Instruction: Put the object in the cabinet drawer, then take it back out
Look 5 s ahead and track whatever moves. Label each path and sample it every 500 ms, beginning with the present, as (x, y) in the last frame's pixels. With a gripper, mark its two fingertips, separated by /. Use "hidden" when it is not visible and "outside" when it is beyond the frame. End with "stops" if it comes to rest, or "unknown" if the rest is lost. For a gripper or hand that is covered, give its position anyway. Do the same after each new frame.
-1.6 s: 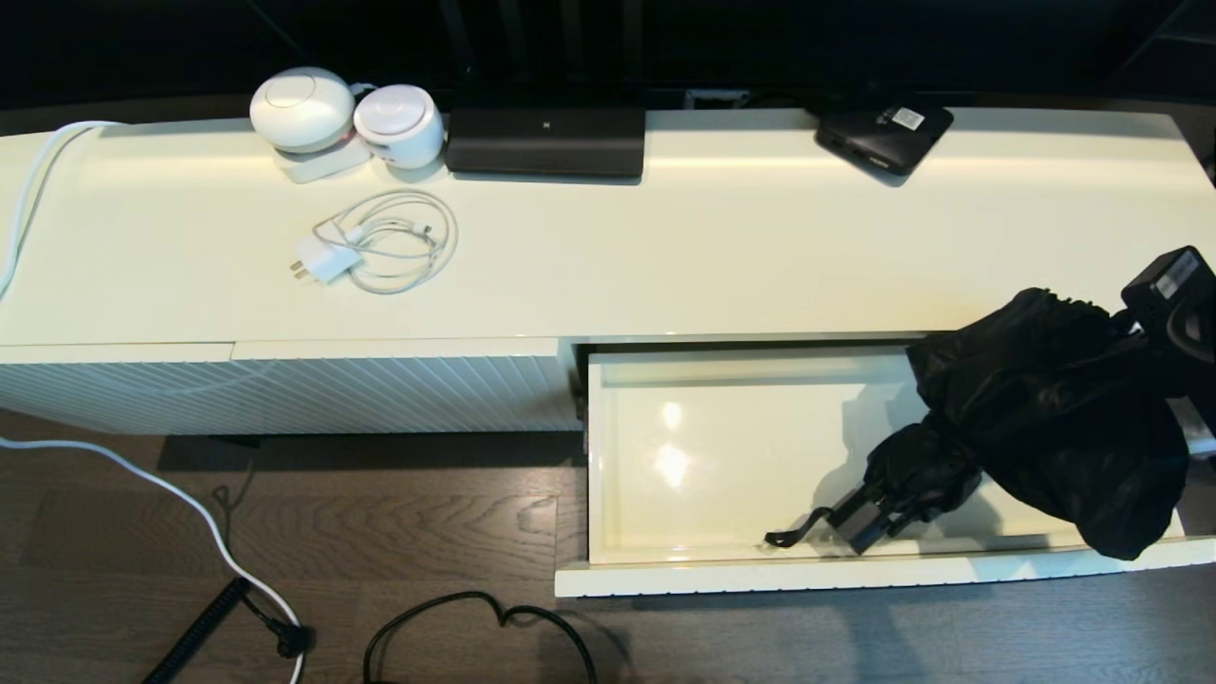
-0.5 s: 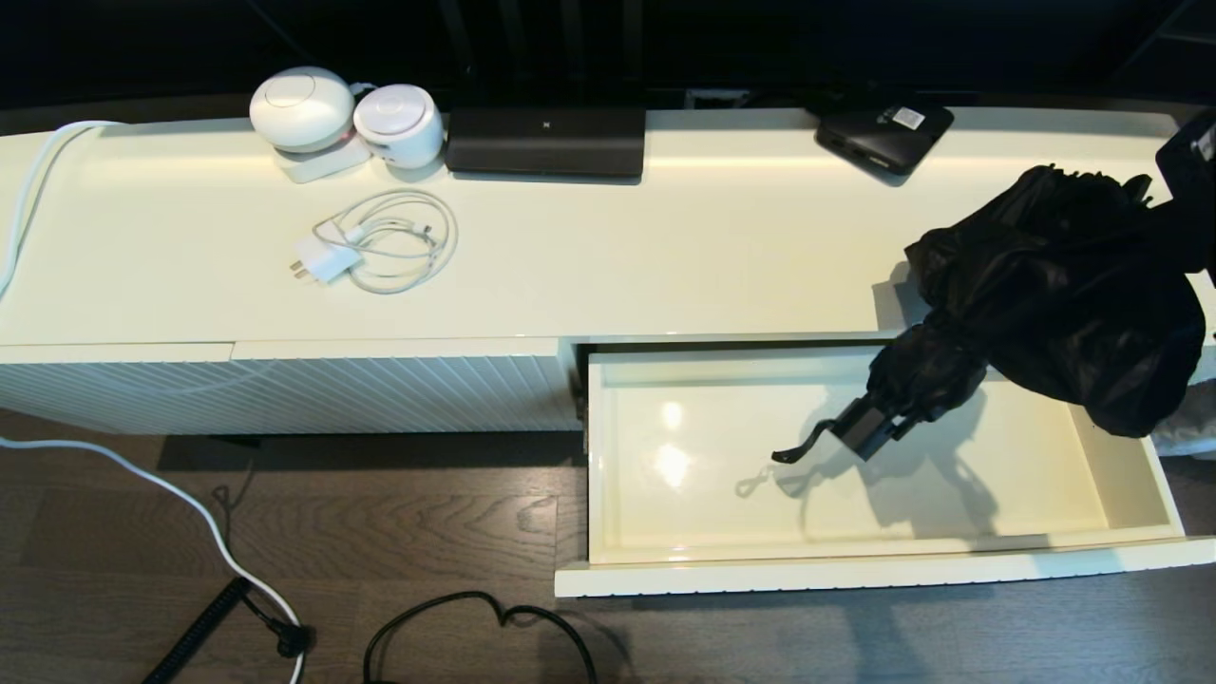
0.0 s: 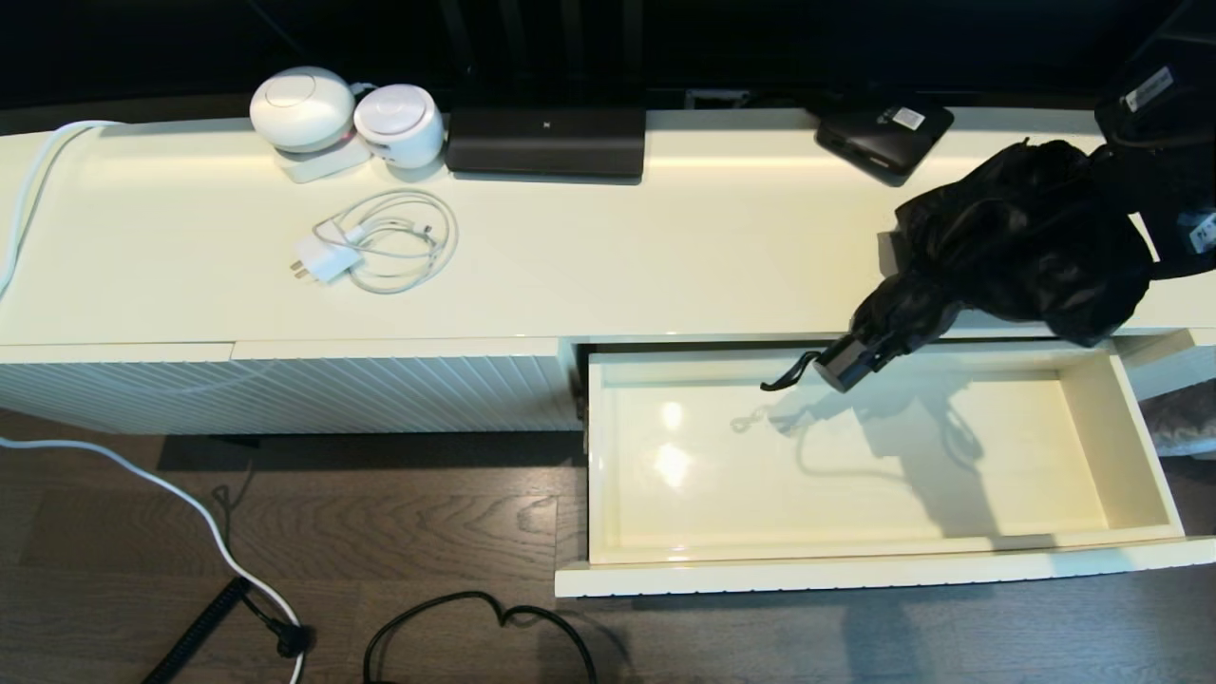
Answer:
black folding umbrella: (1007, 253) (1004, 247) (1001, 241) (999, 235) stops
robot's right gripper: (1023, 214)/(1024, 217) (1021, 204)/(1022, 206) (1025, 209)/(1026, 211) (1014, 174)/(1044, 227) (1024, 136)/(1075, 215) (1036, 107)/(1103, 195) (1145, 67)/(1202, 134) (1201, 301)/(1204, 303) outside outside outside

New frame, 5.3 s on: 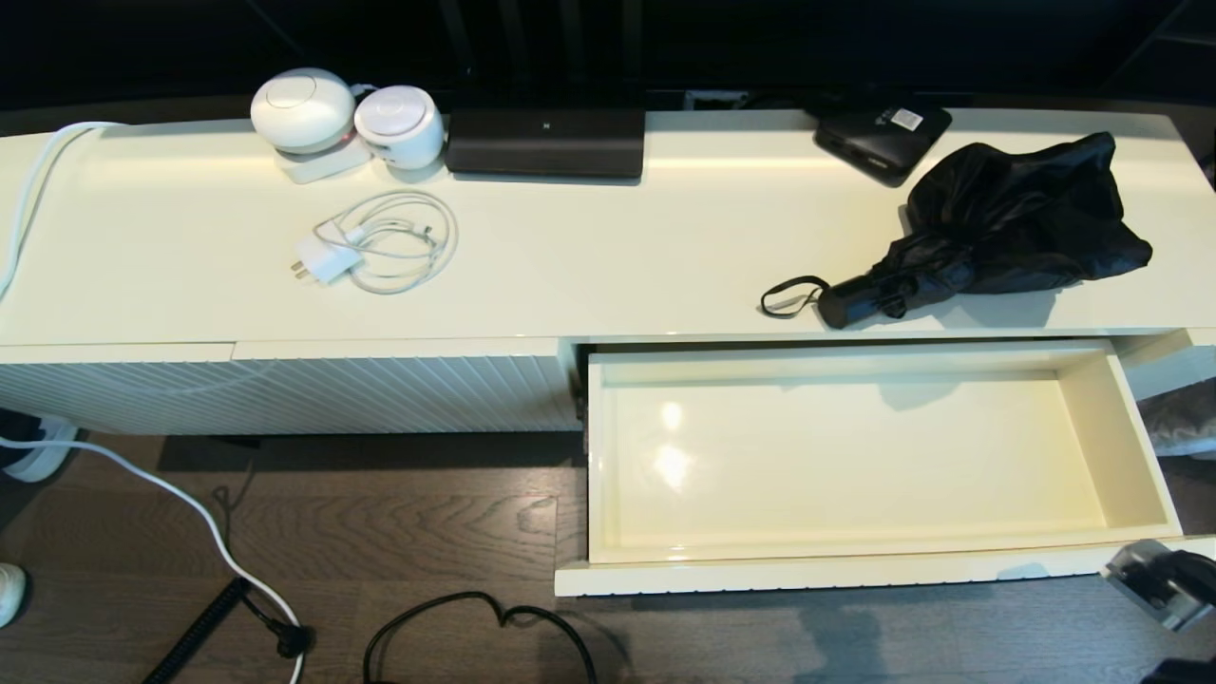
cream cabinet drawer: (874, 467) (872, 458) (866, 427) (862, 403) (858, 375) (853, 353) (851, 340) (848, 325) (846, 313) (845, 306) (842, 301)
robot's right gripper: outside (942, 582)/(944, 582) (938, 546)/(940, 546) (943, 513)/(945, 513) (936, 478)/(938, 478) (927, 441)/(929, 441) (925, 425)/(928, 425) (917, 402)/(918, 402) (912, 379)/(914, 379) (894, 388)/(896, 388) (879, 377)/(881, 377)

